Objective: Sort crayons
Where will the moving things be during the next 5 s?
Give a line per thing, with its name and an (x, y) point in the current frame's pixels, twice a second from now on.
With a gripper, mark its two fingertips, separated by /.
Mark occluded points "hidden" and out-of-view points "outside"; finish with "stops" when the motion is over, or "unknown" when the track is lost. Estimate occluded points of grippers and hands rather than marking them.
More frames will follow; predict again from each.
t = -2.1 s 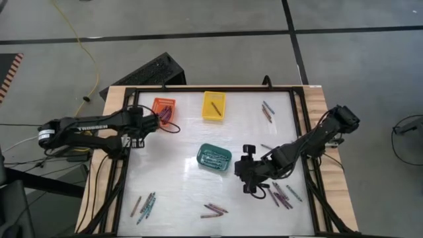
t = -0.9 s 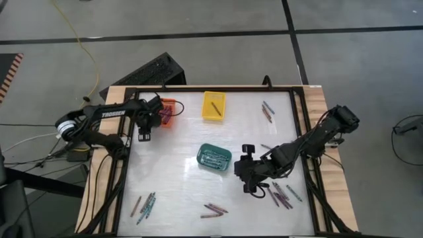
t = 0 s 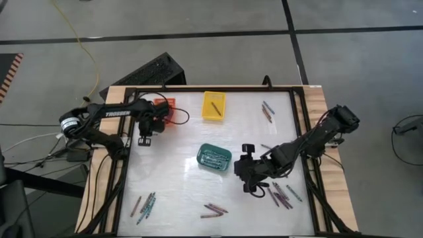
teal crayon: (268, 147) (268, 147) (268, 147) (268, 147) (268, 147) (268, 147) (268, 147) hidden hidden (229, 150) hidden
left gripper: (152, 124)/(155, 124) (170, 133)/(172, 134) (192, 147)/(195, 148) (206, 154)/(209, 155) (209, 156)/(213, 158) (210, 166)/(215, 165) (210, 187)/(214, 180) (207, 201)/(211, 194) (204, 206)/(208, 199) (200, 208)/(203, 201) (198, 210)/(202, 203)
right gripper: (239, 164)/(241, 172) (240, 166)/(243, 174) (254, 166)/(257, 173) (270, 160)/(272, 168) (273, 152)/(274, 160) (274, 146)/(273, 152) (269, 144)/(266, 149) (268, 145)/(266, 148) (263, 146)/(262, 148) (243, 149)/(241, 152) (229, 152)/(228, 154)

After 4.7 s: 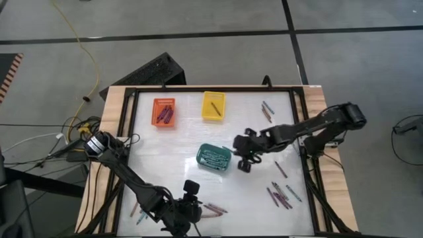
teal crayon: (229, 150) hidden hidden (213, 156) stops
right gripper: (235, 151)/(233, 153) (226, 152)/(224, 155) (217, 154)/(215, 156) (215, 154)/(213, 158) (217, 153)/(214, 159) (251, 149)/(250, 156) (264, 147)/(263, 153) (273, 140)/(273, 146) (276, 128)/(278, 134) (279, 120)/(283, 125) (277, 138)/(280, 143)

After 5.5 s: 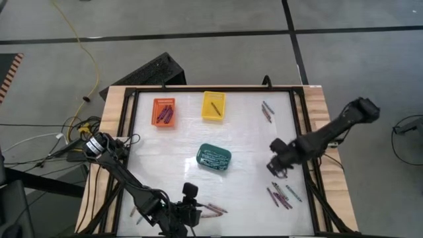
left gripper: (200, 212)/(203, 205) (201, 210)/(204, 203) (203, 211)/(206, 204) (206, 209)/(209, 203) (208, 207)/(212, 200) (207, 207)/(210, 201) (206, 208)/(209, 202) (205, 209)/(208, 202) stops
right gripper: (273, 161)/(276, 167) (284, 171)/(287, 177) (278, 161)/(281, 167) (275, 150)/(280, 153) (279, 140)/(286, 138) (285, 138)/(291, 134) (285, 140)/(292, 136) (286, 142)/(292, 138) (287, 143)/(293, 139) (287, 145)/(293, 141) (287, 148)/(293, 145)

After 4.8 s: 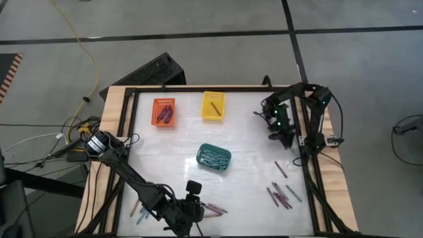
teal crayon: (294, 147) (294, 147) (294, 147) (294, 147) (294, 147) (294, 147) (294, 147) (294, 147) (293, 147) (281, 144) (265, 140)
right gripper: (287, 149)/(293, 145) (288, 148)/(294, 145) (288, 147)/(294, 144) (289, 147)/(295, 144) (288, 148)/(294, 145) (290, 148)/(295, 144) (288, 149)/(293, 145) (289, 147)/(293, 145) (290, 145)/(292, 144) (278, 141)/(280, 140) (262, 137)/(264, 136)

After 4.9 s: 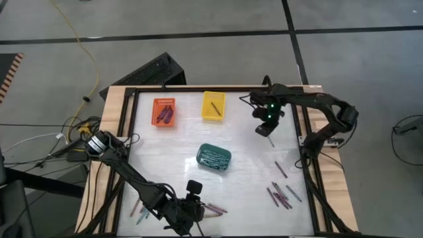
teal crayon: (270, 140) (242, 140) (220, 153) (215, 156) stops
left gripper: (202, 210)/(206, 204) (196, 208)/(199, 202) (189, 207)/(191, 200) (189, 208)/(191, 200) (189, 208)/(191, 200) (194, 208)/(196, 201) (198, 209)/(199, 202) stops
right gripper: (267, 137)/(270, 136) (240, 137)/(243, 136) (219, 150)/(222, 151) (215, 153)/(218, 153) (216, 151)/(222, 152) (254, 118)/(260, 118) (262, 103)/(267, 100) (265, 108)/(270, 104) stops

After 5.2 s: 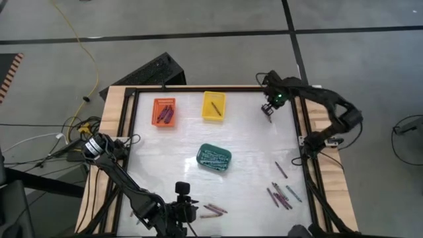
teal crayon: (268, 106) (253, 108) (222, 148) (216, 152) (213, 154) stops
left gripper: (198, 208)/(199, 202) (192, 208)/(193, 202) (188, 210)/(190, 203) (179, 209)/(180, 202) (165, 209)/(164, 202) (148, 213)/(145, 207) (144, 214)/(139, 209) (145, 210)/(139, 206) (145, 208)/(140, 204) stops
right gripper: (268, 107)/(270, 105) (254, 111)/(256, 109) (225, 151)/(227, 149) (219, 154)/(220, 151) (215, 157)/(217, 152) stops

